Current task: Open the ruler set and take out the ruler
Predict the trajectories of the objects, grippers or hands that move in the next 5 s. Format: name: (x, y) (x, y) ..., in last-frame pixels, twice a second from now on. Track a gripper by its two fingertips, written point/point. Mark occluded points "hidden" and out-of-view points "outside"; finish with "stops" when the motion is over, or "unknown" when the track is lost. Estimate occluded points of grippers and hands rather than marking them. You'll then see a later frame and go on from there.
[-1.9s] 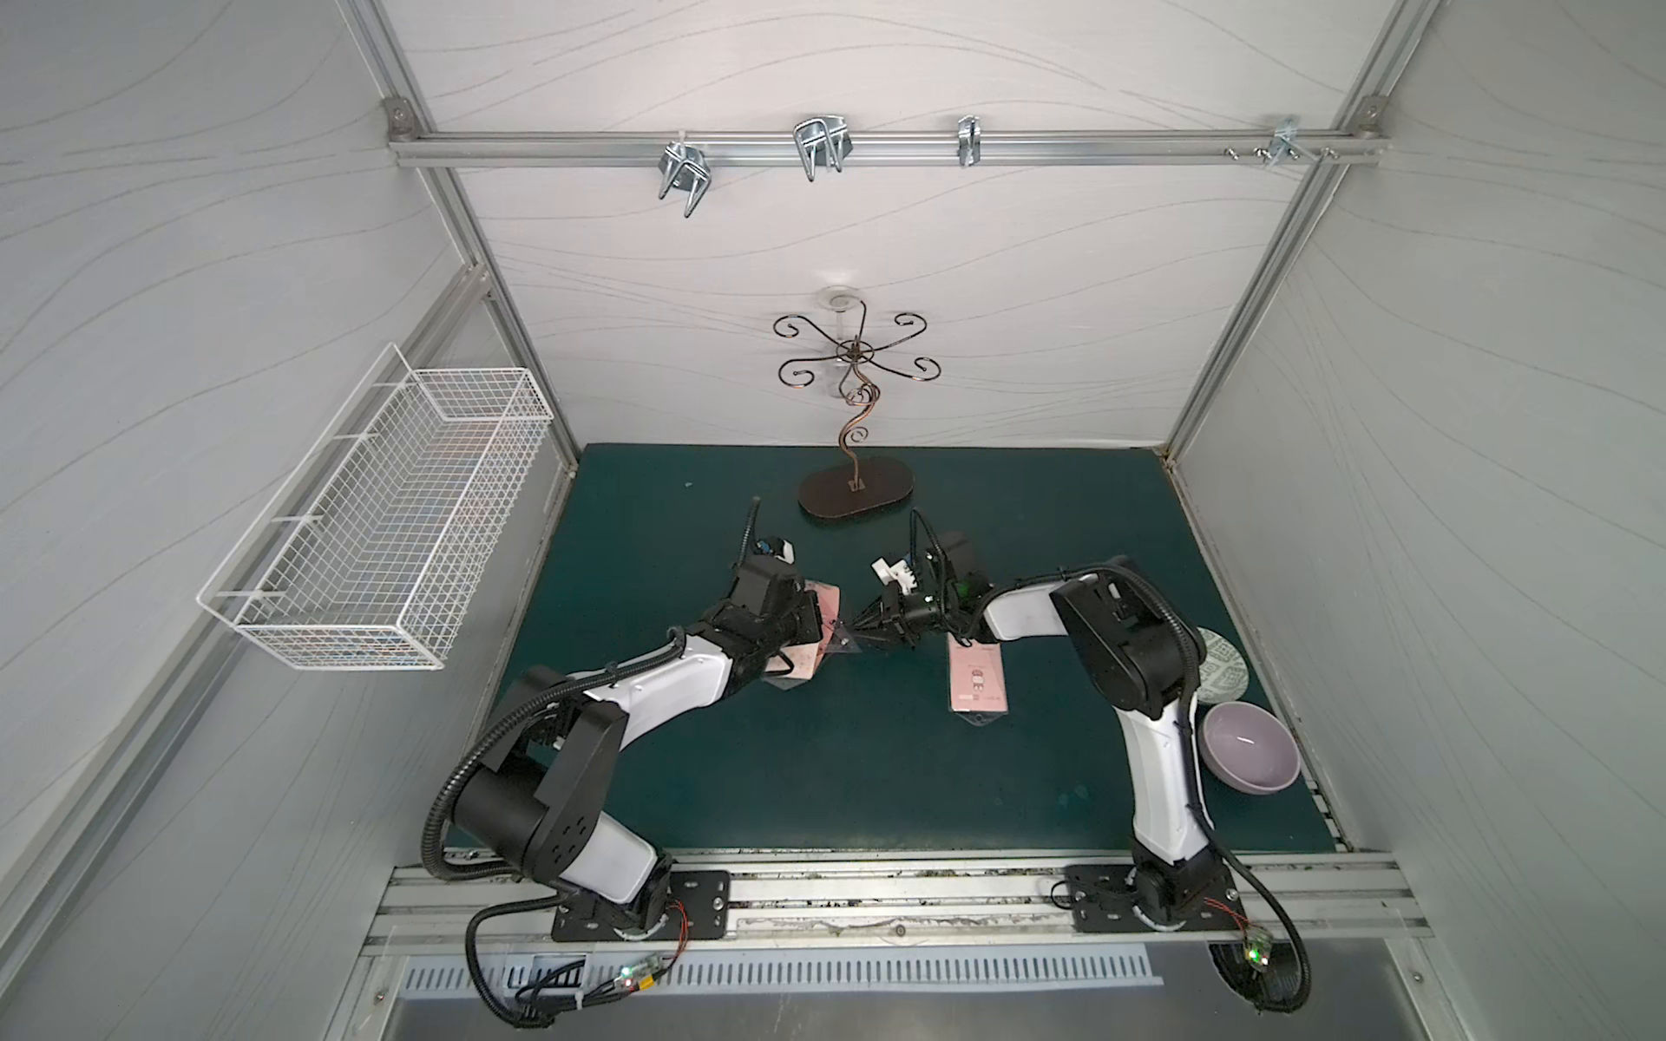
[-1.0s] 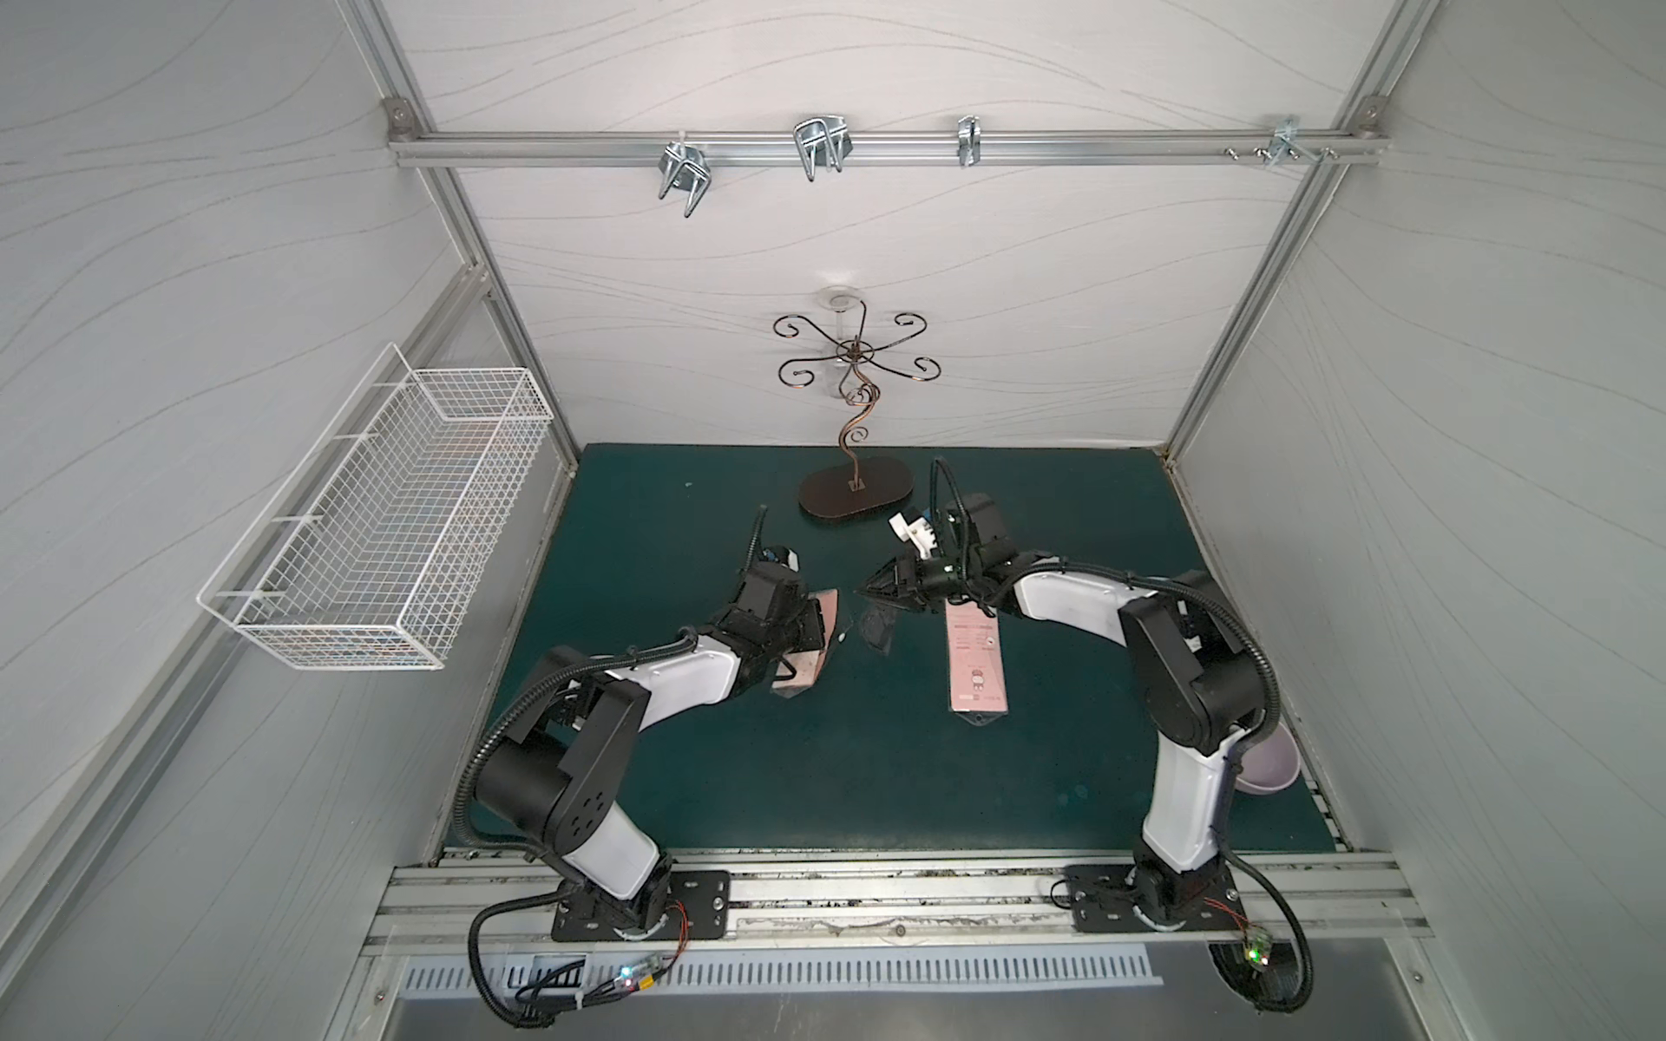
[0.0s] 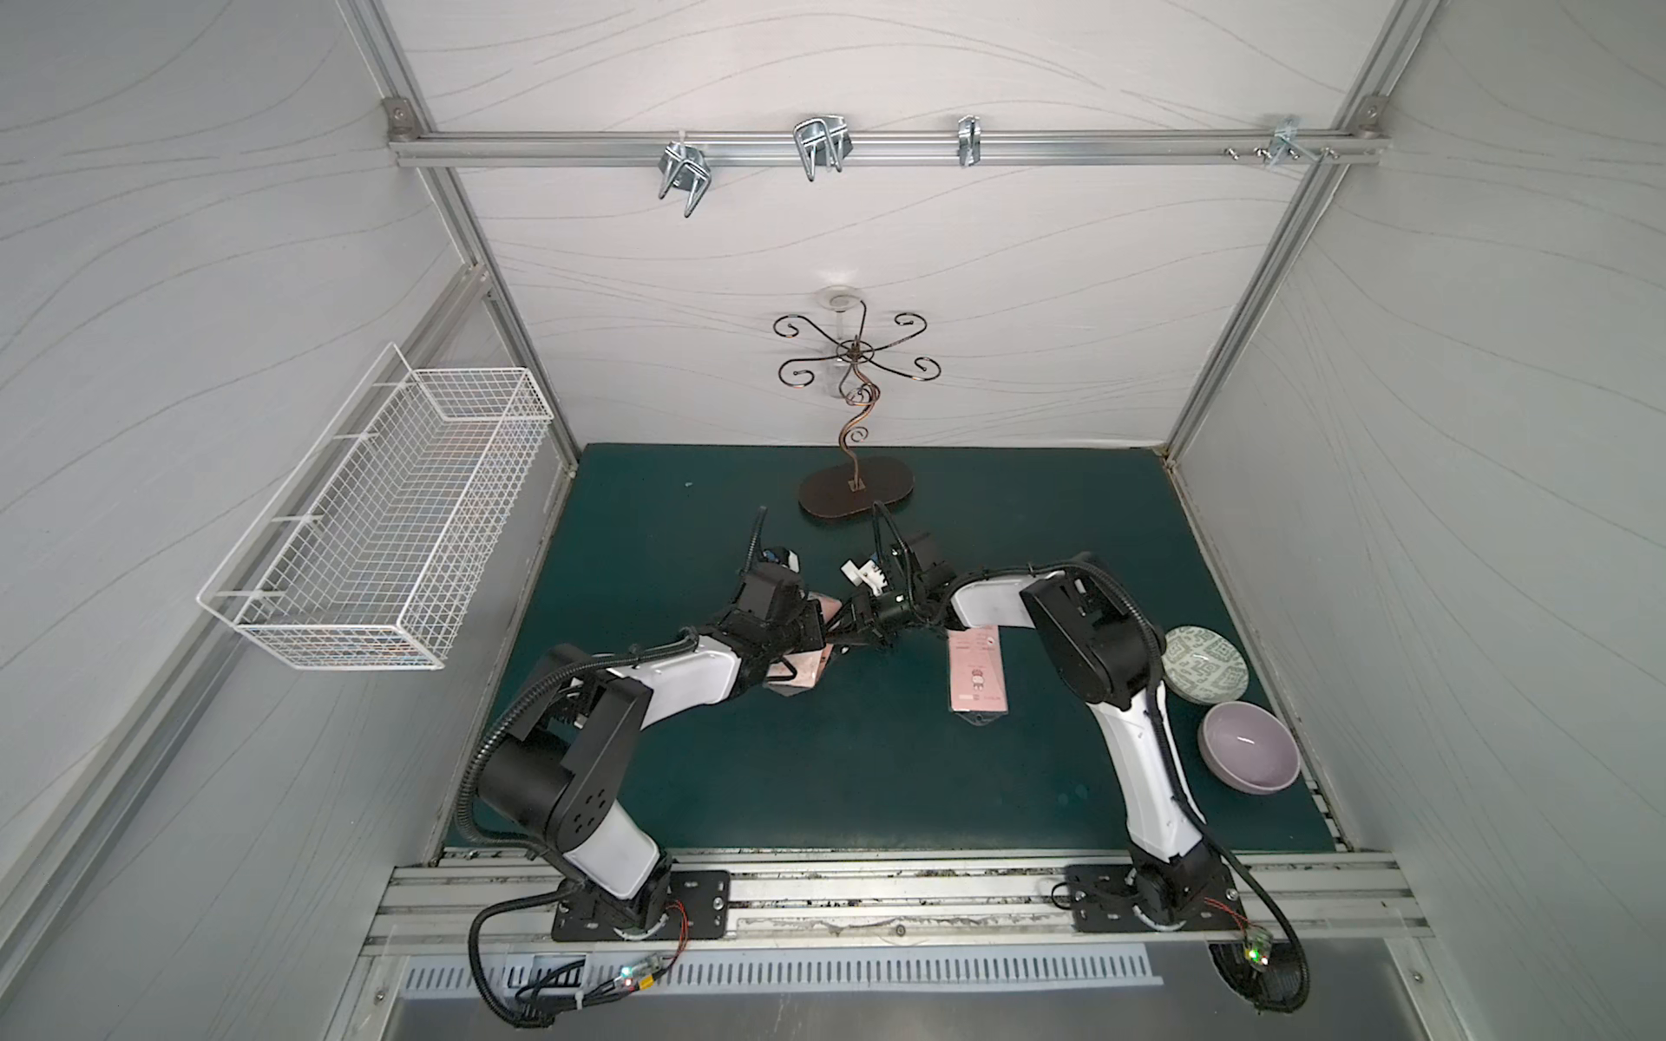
pink ruler set pouch: (807, 643) (803, 636) (805, 634) (811, 635) (815, 634) (815, 629) (823, 631) hidden (755, 643) stops
clear triangle ruler: hidden hidden hidden hidden (830, 638) (832, 634) (841, 630) (877, 617) (870, 626) (853, 627) (846, 622)
left gripper: (817, 635)/(810, 648) (814, 631)/(806, 644) (812, 633)/(804, 646) (811, 635)/(803, 648) (810, 634)/(802, 647) (813, 629)/(806, 642) (829, 631)/(820, 644) (818, 632)/(808, 645) (792, 634)/(781, 647) stops
right gripper: (825, 627)/(830, 638) (820, 620)/(825, 632) (819, 620)/(824, 633) (827, 628)/(832, 639) (836, 631)/(841, 641) (842, 624)/(847, 635) (852, 622)/(857, 632) (881, 603)/(886, 614) (871, 613)/(876, 624) (855, 614)/(861, 625) (841, 603)/(848, 616)

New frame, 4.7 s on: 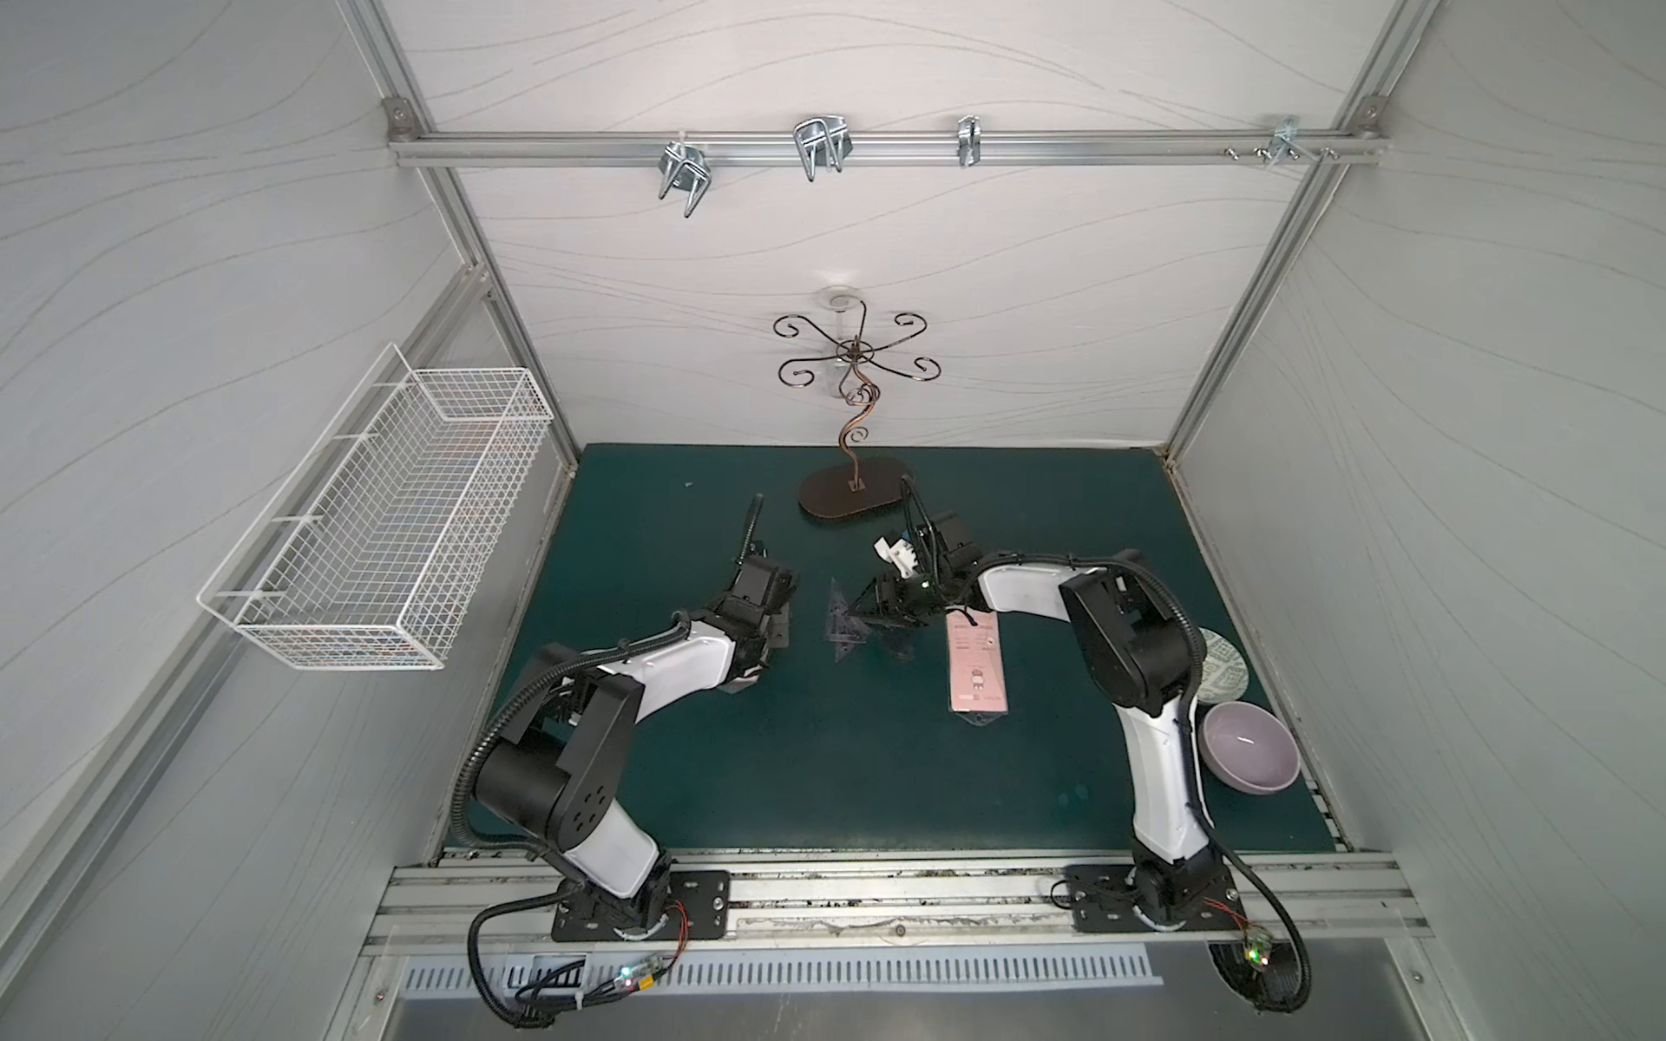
pink ruler set pouch: (755, 643) (768, 640) (780, 638) (785, 637) (794, 633) (806, 626) (815, 617) (815, 606) (811, 608) (806, 616) (812, 624)
left gripper: (778, 635)/(768, 648) (789, 634)/(780, 647) (798, 632)/(790, 645) (803, 632)/(796, 645) (811, 628)/(804, 641) (819, 620)/(814, 633) stops
right gripper: (849, 606)/(856, 619) (834, 600)/(841, 613) (819, 601)/(827, 614) (810, 616)/(817, 629) (811, 611)/(818, 624) (820, 595)/(823, 608) (830, 591)/(832, 604) (829, 581)/(832, 594) (842, 582)/(844, 597) (856, 585)/(856, 602) (845, 594)/(847, 607)

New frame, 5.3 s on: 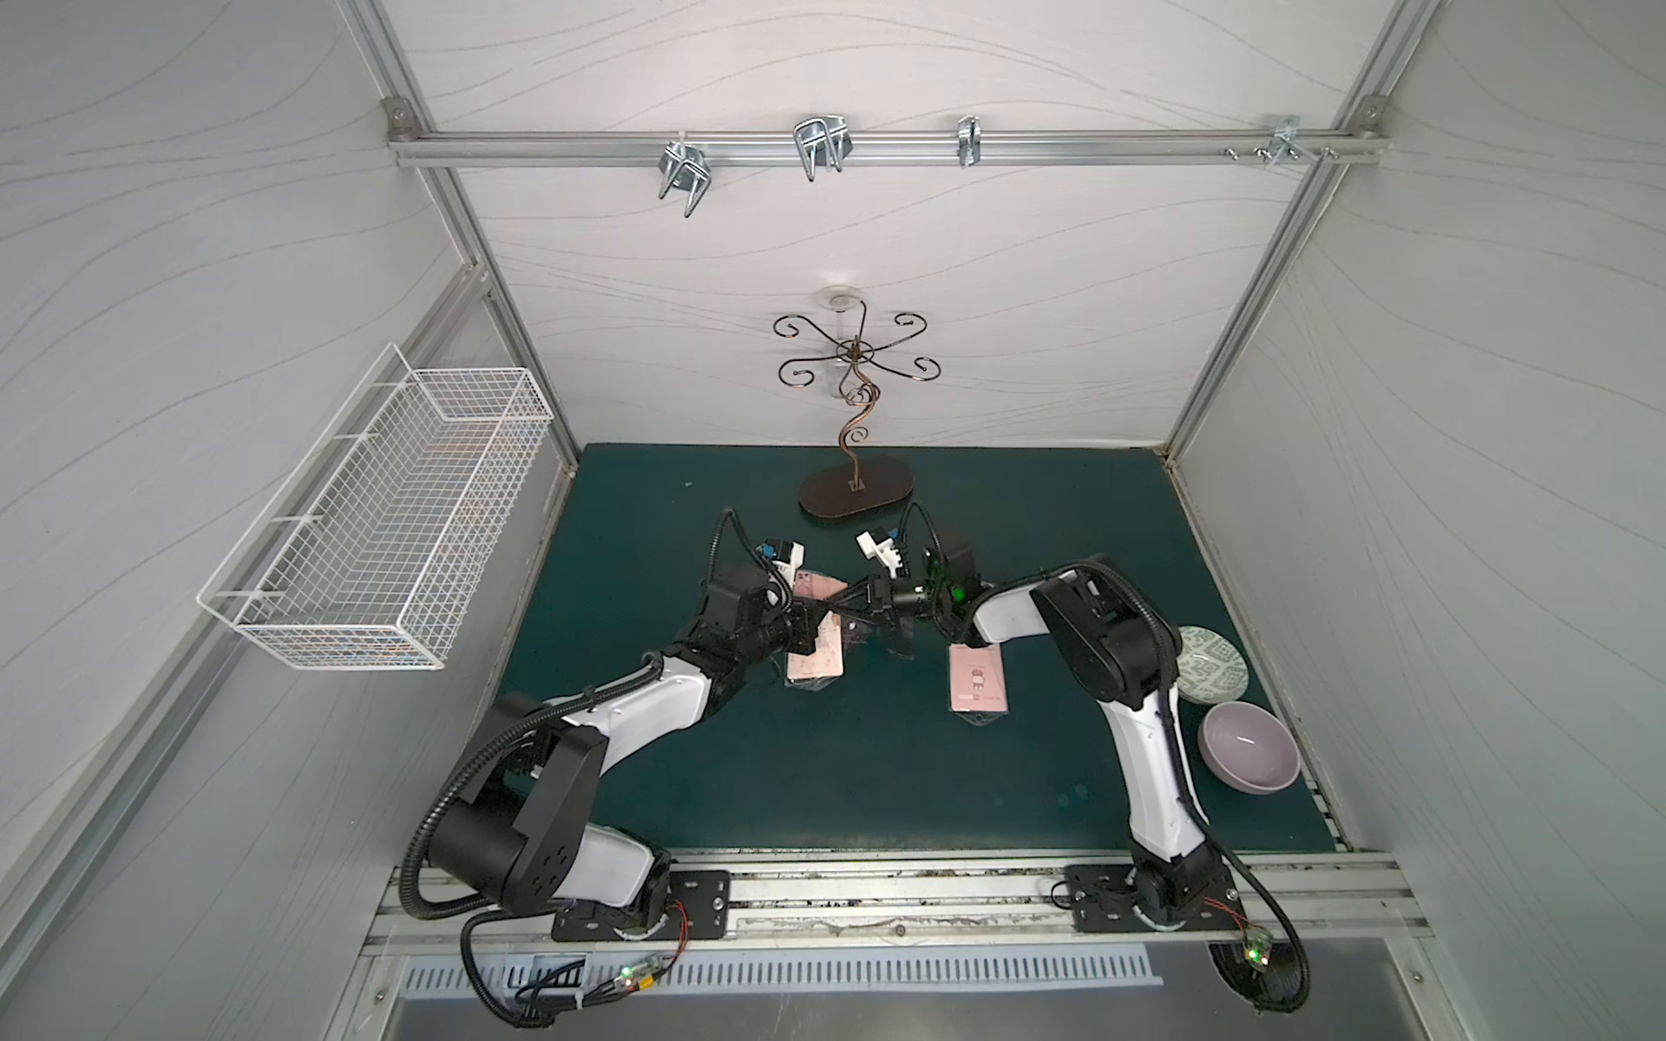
pink ruler set pouch: (815, 627) (823, 614) (825, 606) (825, 602) (825, 599) (829, 596) (839, 592) (844, 594) stops
left gripper: (825, 612)/(820, 627) (841, 606)/(833, 619) (849, 599)/(841, 612) (846, 594)/(841, 605) (846, 583)/(841, 595) (852, 572)/(843, 587) (802, 593)/(802, 613) (789, 592)/(791, 612) (810, 593)/(810, 614) (829, 586)/(827, 600) (813, 588)/(813, 607)
right gripper: (828, 599)/(833, 609) (838, 593)/(841, 606) (841, 586)/(843, 596) (843, 581)/(846, 592) (843, 574)/(846, 587) (845, 570)/(848, 583) (846, 570)/(851, 581) stops

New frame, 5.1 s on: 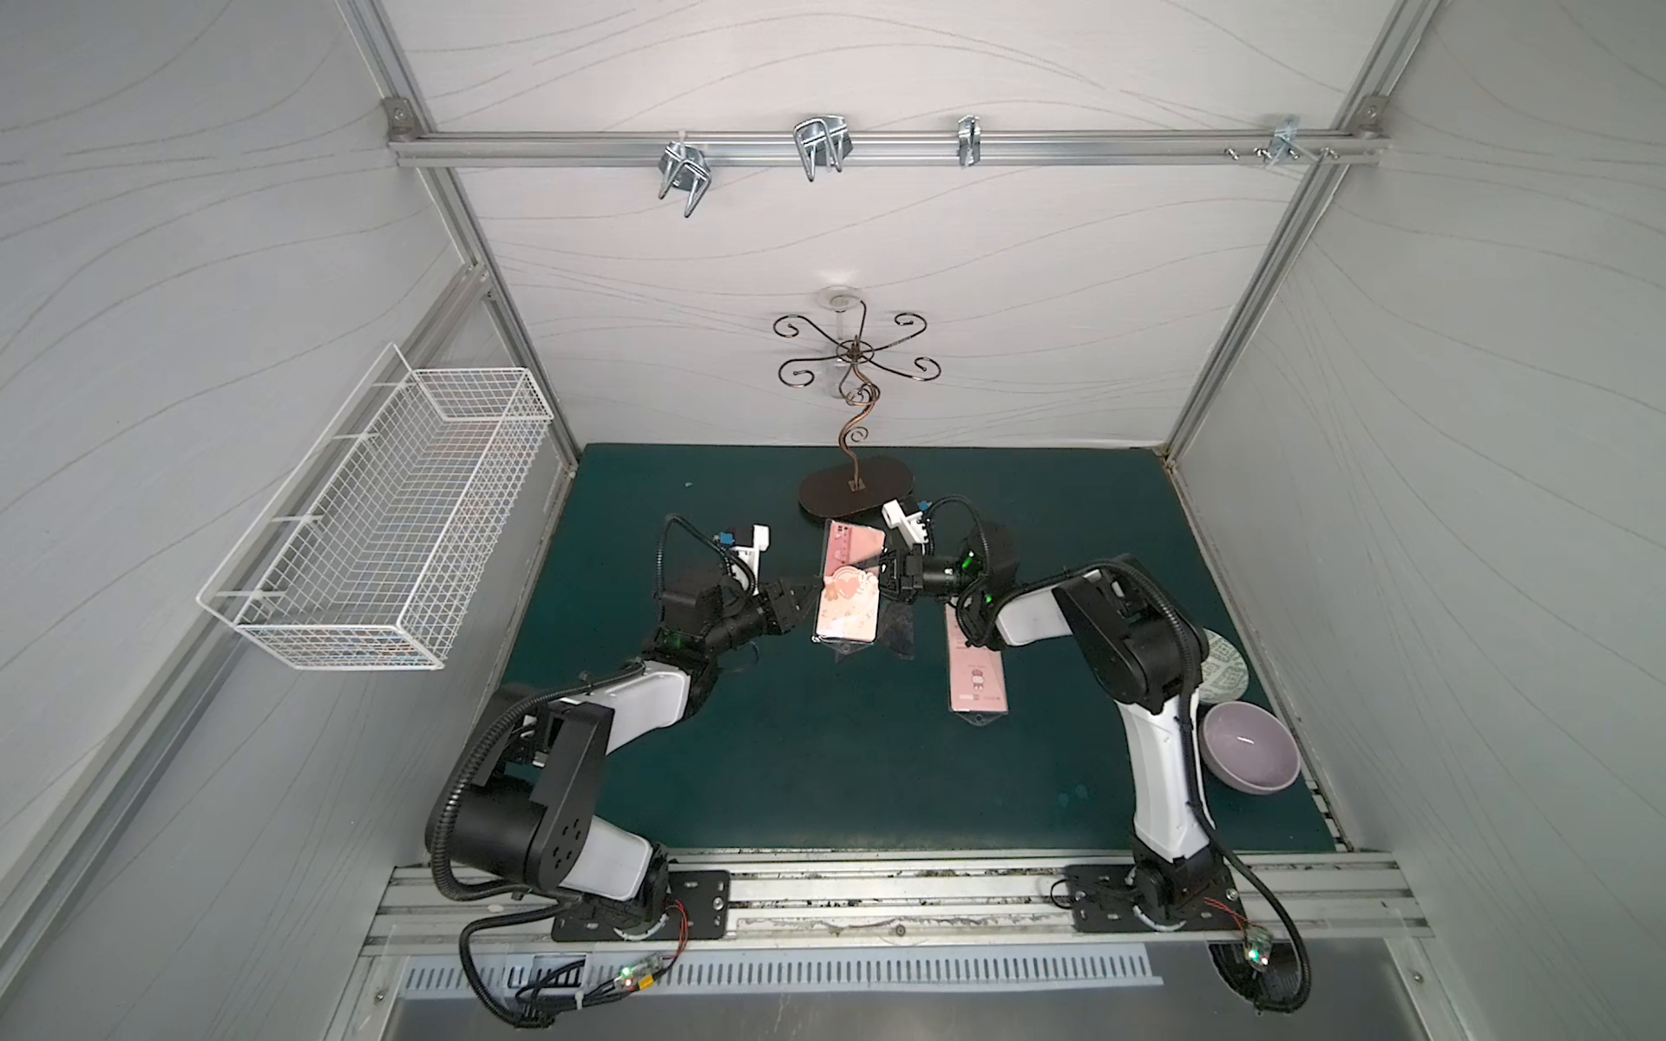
pink ruler set pouch: (849, 583) (849, 586) (849, 586) (838, 586) (765, 586) (758, 591) stops
clear straight ruler: hidden hidden hidden (867, 583) (903, 583) (851, 671) (823, 692) stops
left gripper: (810, 588)/(810, 609) (820, 578)/(817, 591) (820, 578)/(817, 591) (807, 578)/(804, 591) (745, 580)/(742, 596) (726, 591)/(724, 604) (716, 575)/(713, 599) (755, 567)/(771, 606) stops
right gripper: (851, 562)/(856, 573) (851, 565)/(856, 575) (851, 565)/(856, 575) (882, 573)/(885, 583) (924, 573)/(927, 583) (864, 643)/(869, 653) (812, 661)/(823, 671) (872, 578)/(880, 591) (836, 601)/(843, 612) (841, 609)/(849, 619) (830, 614)/(838, 625)

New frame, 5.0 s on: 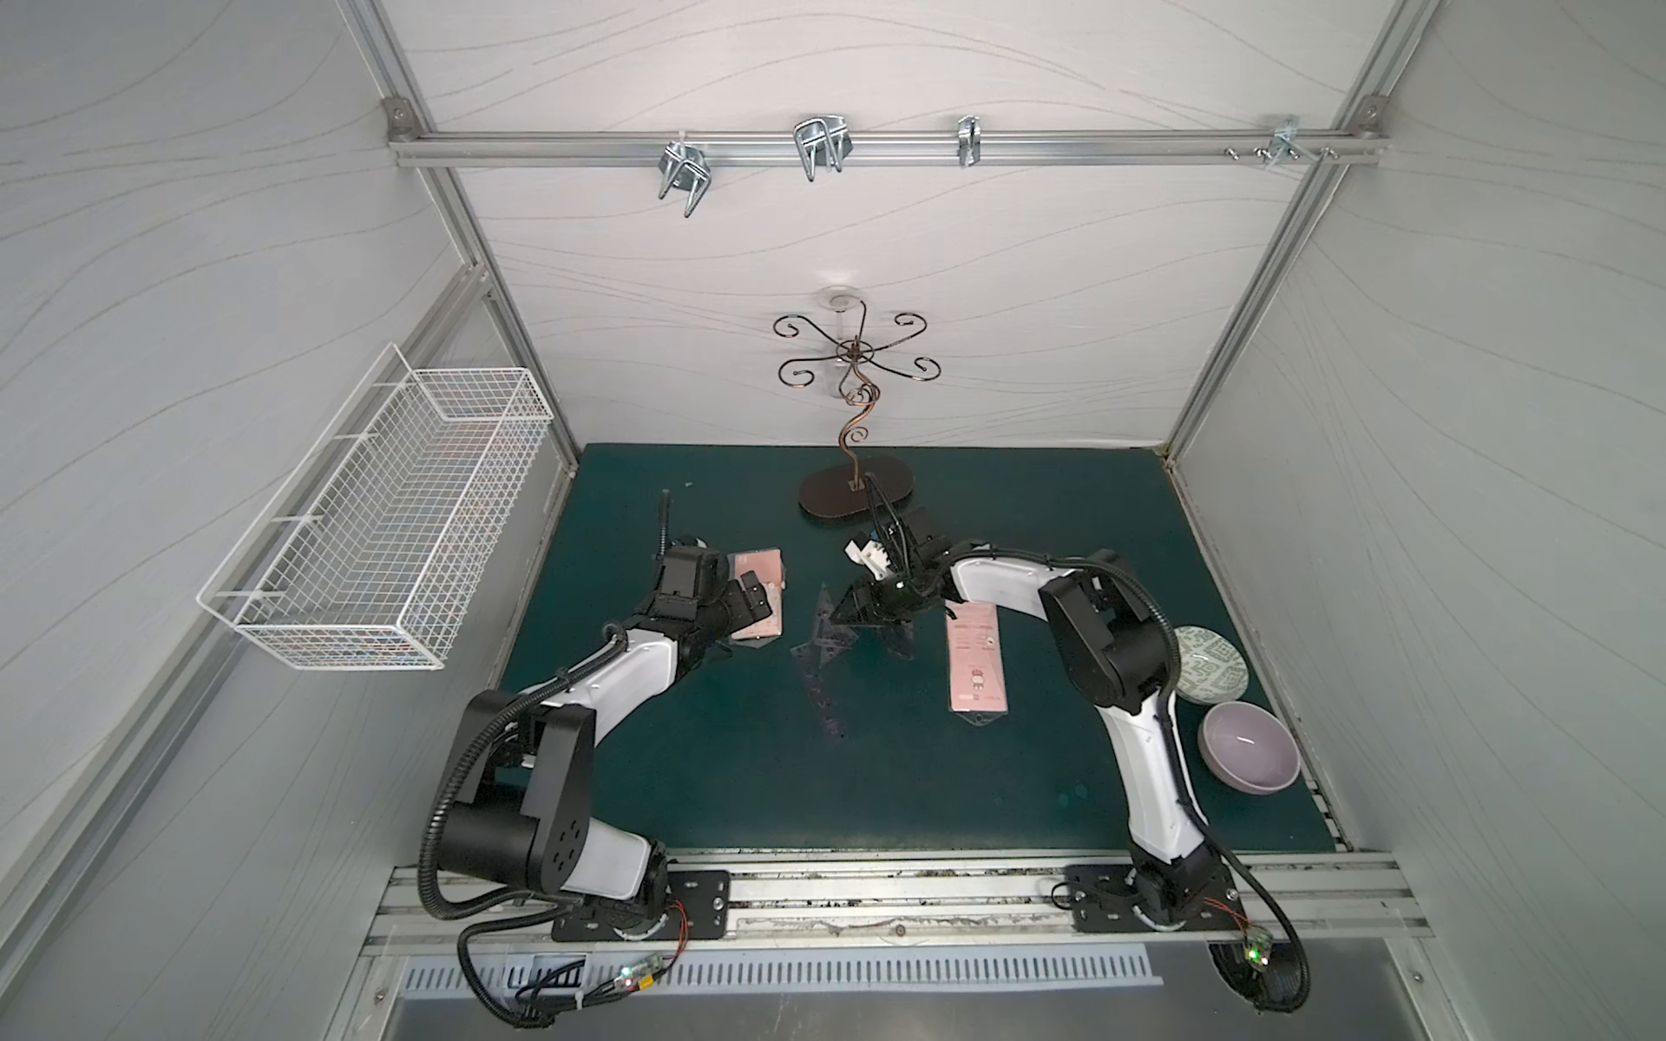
pink ruler set pouch: (974, 648) (974, 648) (974, 648) (974, 648) (974, 648) (972, 648) (964, 644) (966, 638) (932, 583) (895, 591) (885, 591)
left gripper: (752, 573)/(768, 614) (755, 575)/(771, 617) (755, 575)/(771, 617) (768, 574)/(781, 614) (848, 579)/(849, 612) (952, 619)/(947, 645) (960, 628)/(952, 653) (958, 630)/(950, 653) (867, 536)/(867, 565) (908, 547)/(903, 557) (900, 551)/(895, 561)
right gripper: (830, 614)/(838, 625) (810, 617)/(820, 627) (810, 639)/(826, 652) (835, 625)/(849, 637) (941, 593)/(953, 611) (1000, 625)/(1018, 647) (971, 624)/(988, 642) (968, 619)/(984, 635) (934, 562)/(940, 573) (898, 570)/(906, 578) (920, 561)/(923, 576)

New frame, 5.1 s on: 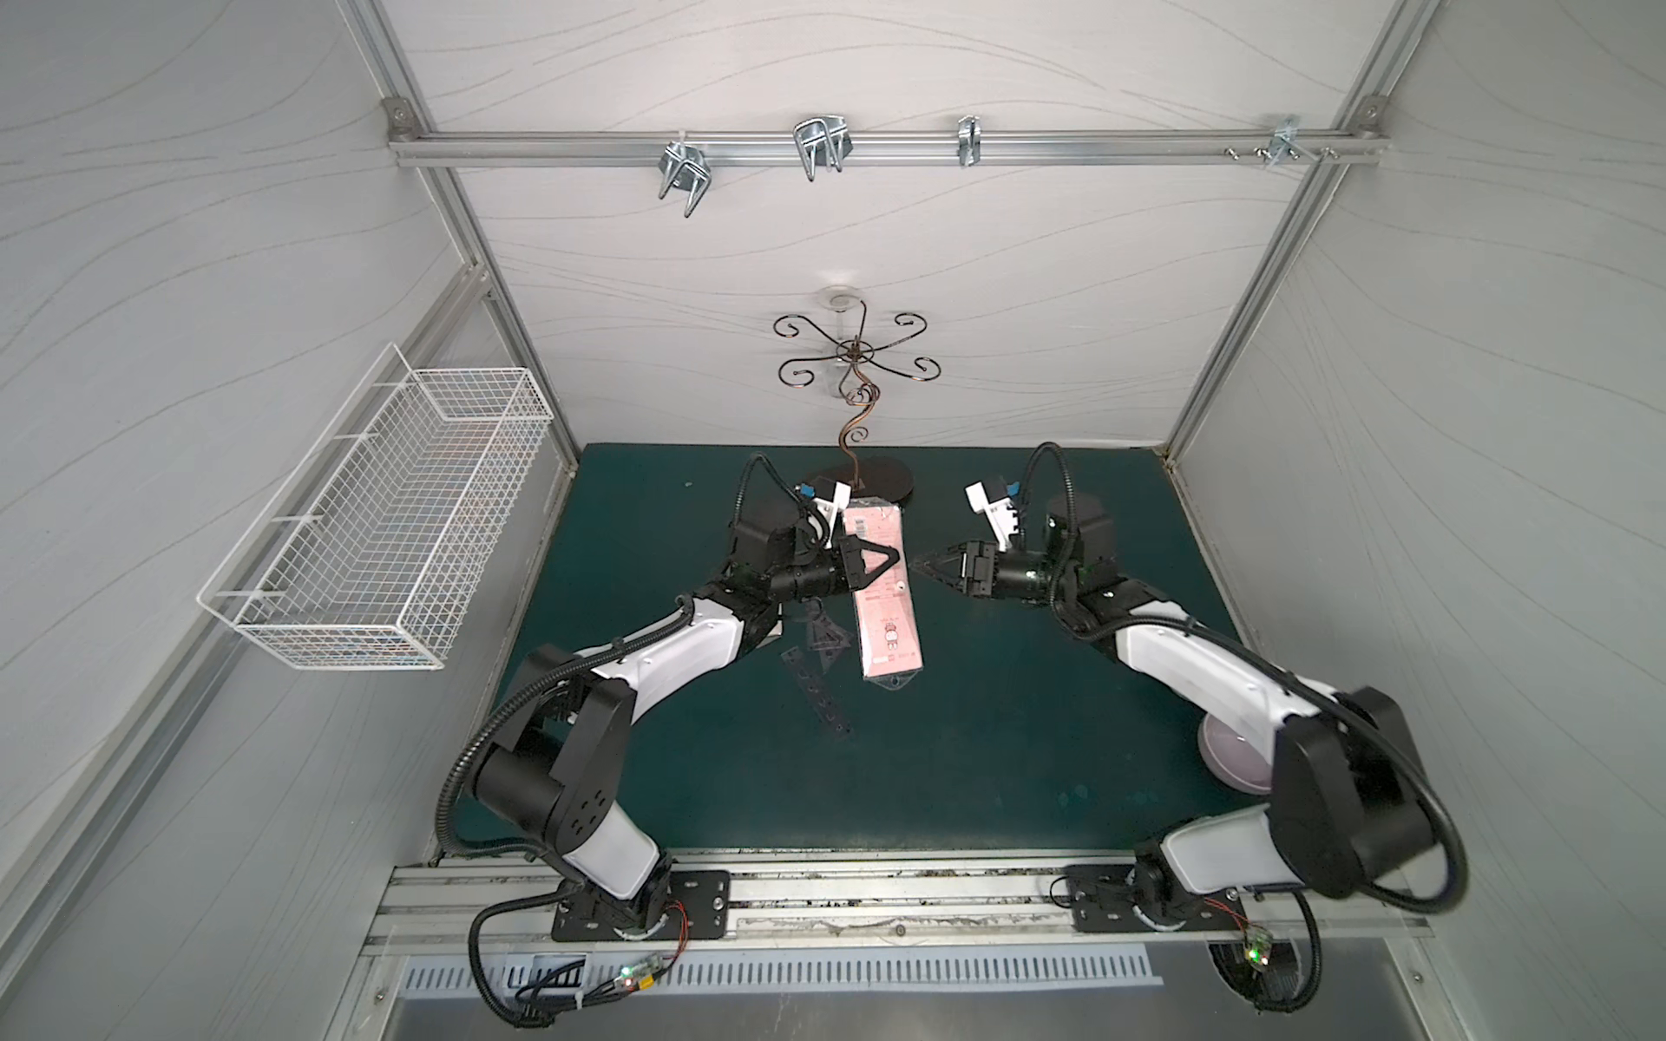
pink ruler set pouch: (882, 591) (877, 590) (872, 585) (875, 583) (884, 580) (894, 578) (902, 580) (908, 574) (915, 570) (926, 584) (945, 601)
left gripper: (898, 552)/(893, 562) (892, 549)/(887, 559) (888, 546)/(883, 557) (890, 545)/(885, 555) (891, 557)/(886, 567) (896, 558)/(891, 568) (904, 559)/(899, 570) (902, 557)/(897, 569) (897, 557)/(892, 570) (894, 569)/(891, 585) (908, 578)/(906, 596)
right gripper: (924, 560)/(927, 575) (873, 623)/(892, 647) (893, 606)/(911, 640) (901, 606)/(917, 637) (912, 594)/(926, 625) (924, 579)/(933, 603) (931, 576)/(936, 588) (945, 565)/(950, 575) (957, 558)/(963, 568) (954, 575)/(960, 586) (950, 588)/(955, 599)

